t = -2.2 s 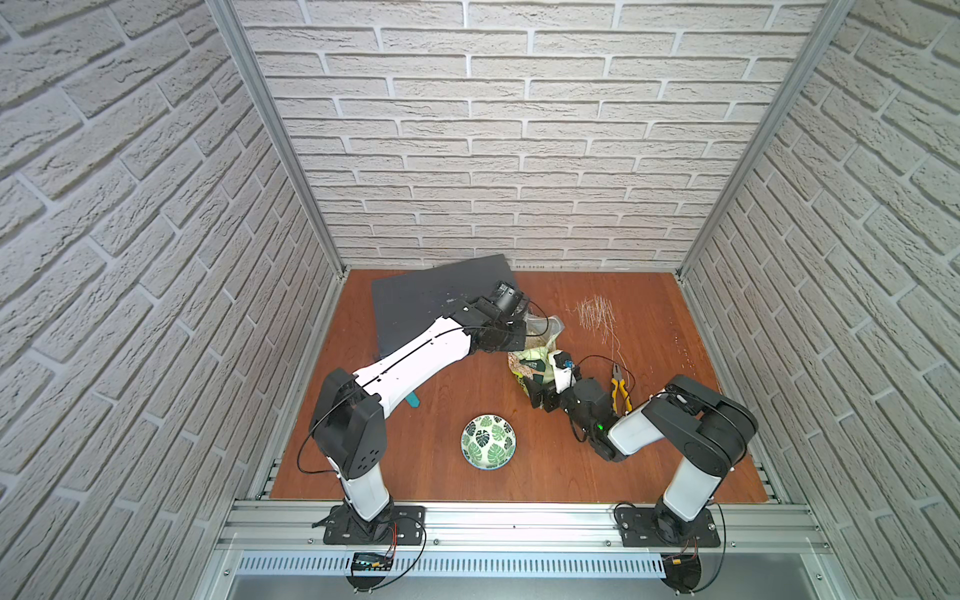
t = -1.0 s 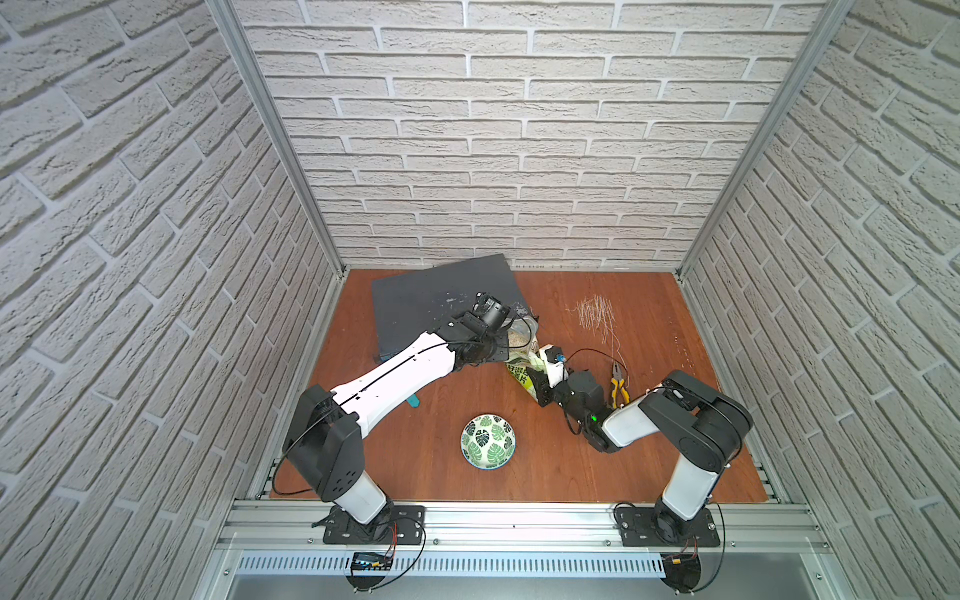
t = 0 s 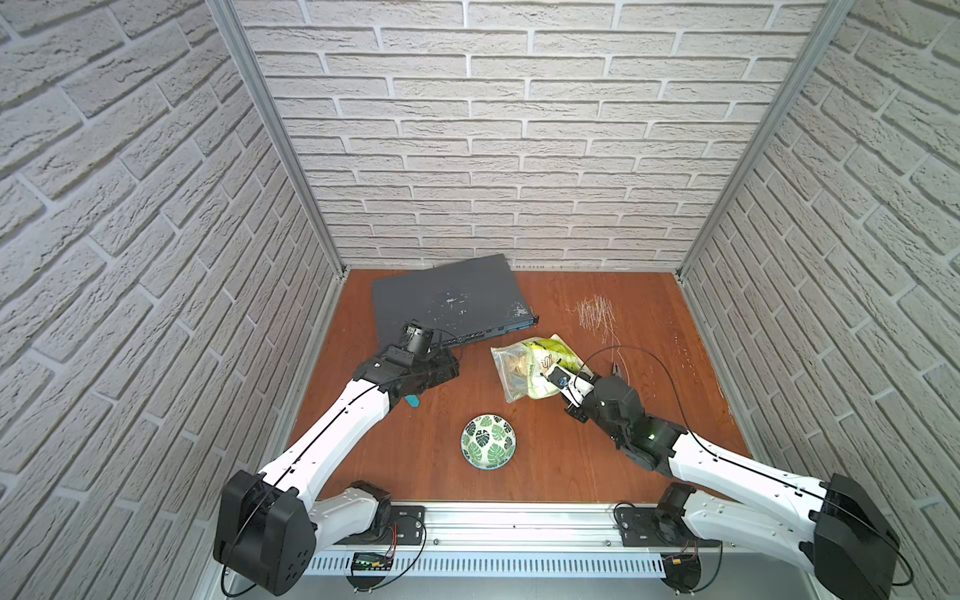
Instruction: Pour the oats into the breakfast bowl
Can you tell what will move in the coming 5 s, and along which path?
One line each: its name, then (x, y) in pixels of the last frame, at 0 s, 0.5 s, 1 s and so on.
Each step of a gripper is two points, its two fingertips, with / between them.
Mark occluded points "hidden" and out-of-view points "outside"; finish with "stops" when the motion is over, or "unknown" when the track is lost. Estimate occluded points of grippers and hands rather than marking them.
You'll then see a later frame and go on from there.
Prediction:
green and yellow oats bag: (540, 369) (530, 390) (522, 391) (518, 391) (517, 391) (514, 392) (513, 393) stops
right gripper: (554, 382)/(569, 369) (542, 402)/(552, 385) (533, 399)/(542, 384) (526, 398)/(535, 383) (523, 398)/(530, 383) (520, 399)/(527, 386) (517, 401)/(523, 387) (515, 402)/(521, 388) stops

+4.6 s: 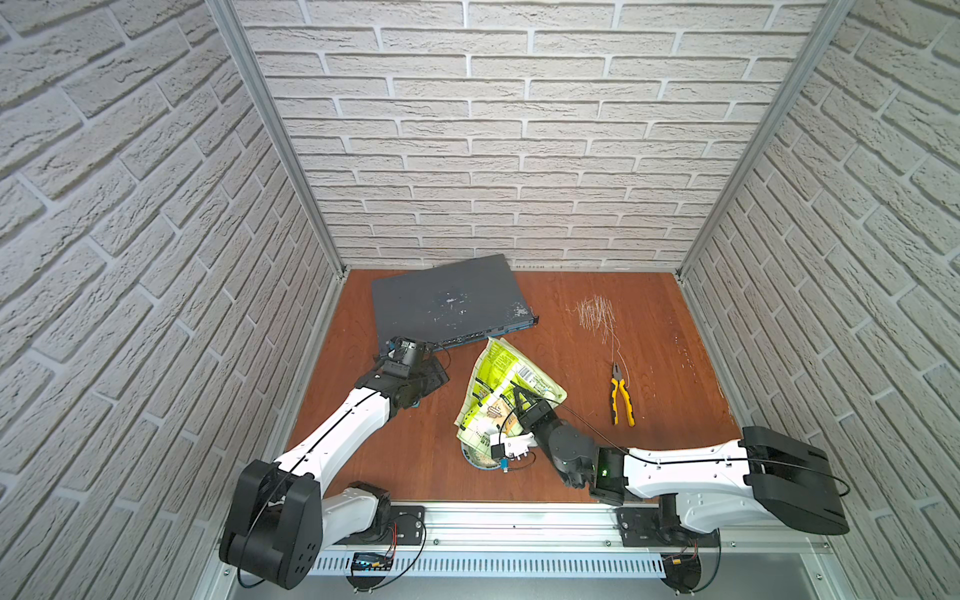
green and yellow oats bag: (507, 394) (506, 394) (507, 389) (507, 388) (507, 388) (507, 387) (509, 385) (510, 385) (525, 382) (542, 382) (549, 364)
right gripper: (510, 402)/(516, 388) (507, 401)/(513, 387) (509, 395)/(514, 382) (508, 394)/(514, 381) (507, 394)/(513, 381) (507, 394)/(513, 381) (509, 393)/(515, 379) (513, 391)/(521, 378) (531, 390)/(540, 375) (550, 394)/(562, 379) (561, 380)/(576, 369)

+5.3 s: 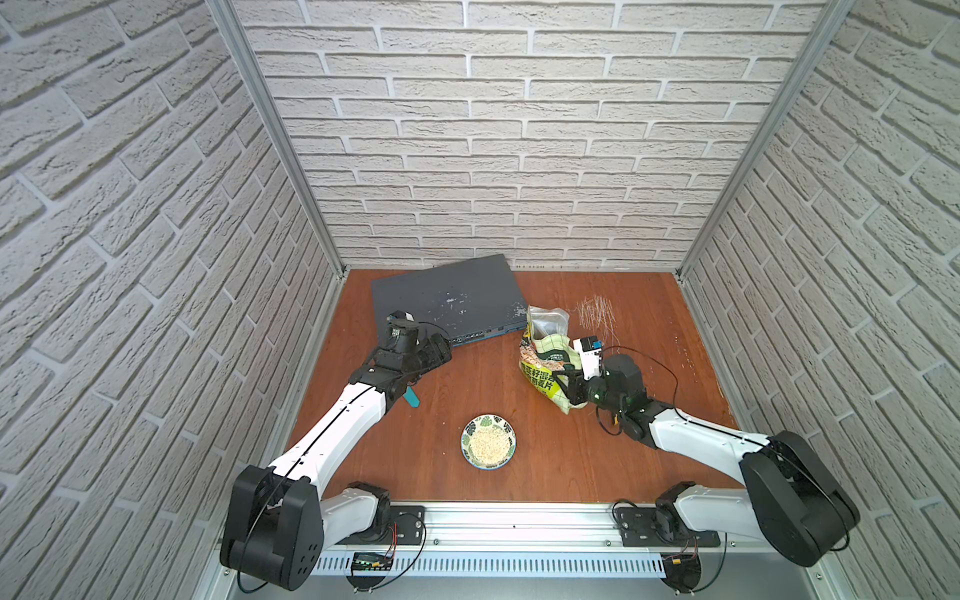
left gripper: (451, 357)/(447, 343) (447, 346)/(444, 333) (444, 343)/(441, 327) (456, 340)/(456, 318) (478, 355)/(490, 334) (495, 357)/(505, 341) (505, 356)/(513, 346) stops
right gripper: (554, 375)/(571, 367) (543, 374)/(562, 366) (552, 371)/(571, 363) (558, 351)/(570, 351) (558, 351)/(569, 346) (559, 353)/(569, 348) (560, 353)/(569, 349) (562, 351)/(570, 348) (571, 354)/(577, 350) (568, 355)/(575, 350) (553, 351)/(561, 349)

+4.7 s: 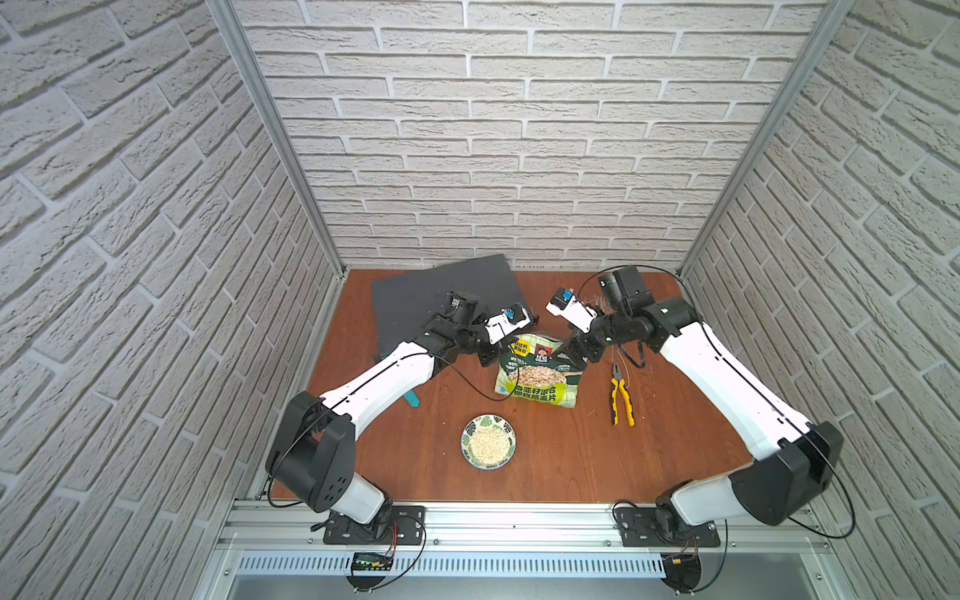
right gripper: (562, 355)/(570, 349) (547, 348)/(555, 348) (542, 348)/(549, 348) (552, 347)/(560, 347) (562, 348)/(570, 348) (574, 348)/(581, 348) (577, 350)/(583, 349) (564, 350)/(571, 349) (548, 349)/(556, 349) (542, 345)/(549, 345) (537, 340)/(544, 340)

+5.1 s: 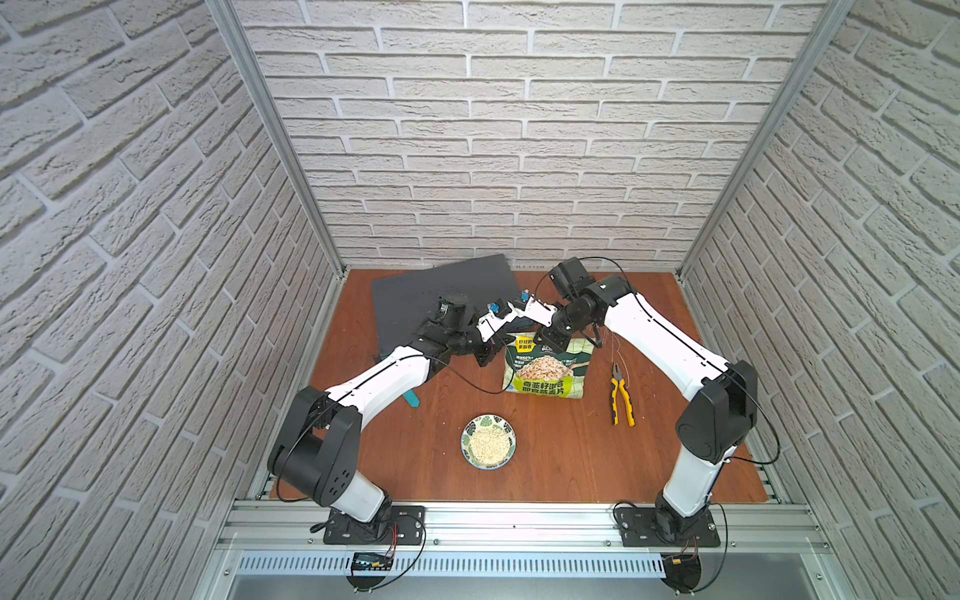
left gripper: (502, 346)/(511, 337) (502, 348)/(511, 339) (503, 348)/(513, 339) (506, 349)/(514, 341) (510, 351)/(517, 343) (525, 349)/(533, 343) (526, 349)/(533, 343) (533, 347)/(540, 341) (532, 348)/(539, 342) (528, 349)/(535, 343) (515, 351)/(525, 342)
right gripper: (535, 339)/(543, 339) (541, 341)/(549, 341) (552, 342)/(559, 342) (562, 343)/(569, 343) (569, 343)/(576, 343) (569, 343)/(576, 343) (570, 343)/(578, 343) (575, 342)/(582, 342) (580, 342)/(587, 342) (585, 342)/(591, 341) (592, 340)/(598, 338)

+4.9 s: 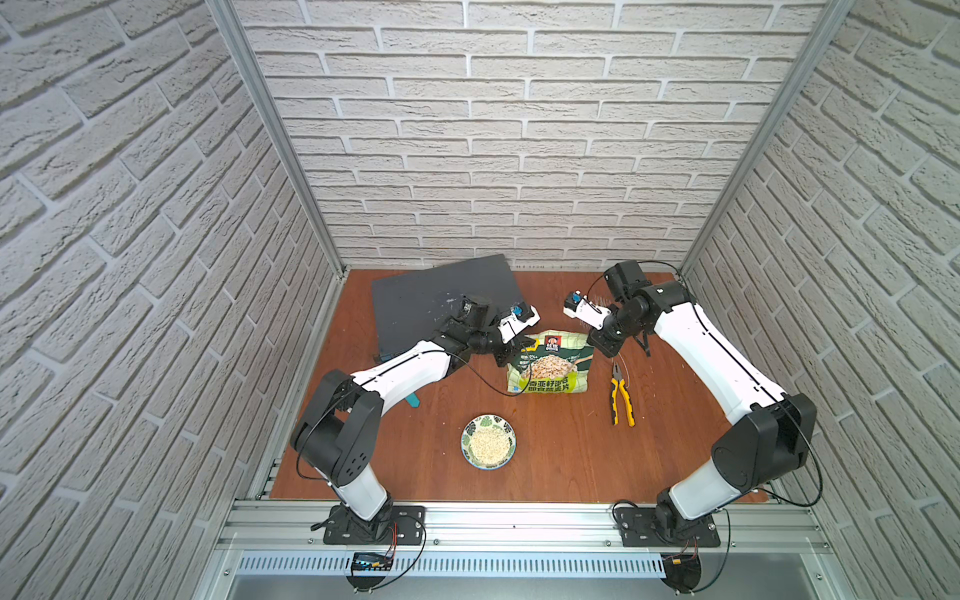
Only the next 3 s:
left gripper: (523, 348)/(531, 342) (492, 358)/(507, 343) (424, 364)/(424, 348) (392, 375)/(386, 359) (395, 376)/(391, 361) (407, 373)/(404, 358) (411, 371)/(408, 357)
right gripper: (588, 340)/(594, 339) (602, 340)/(609, 334) (631, 366)/(633, 350) (624, 372)/(628, 356) (616, 374)/(618, 359) stops

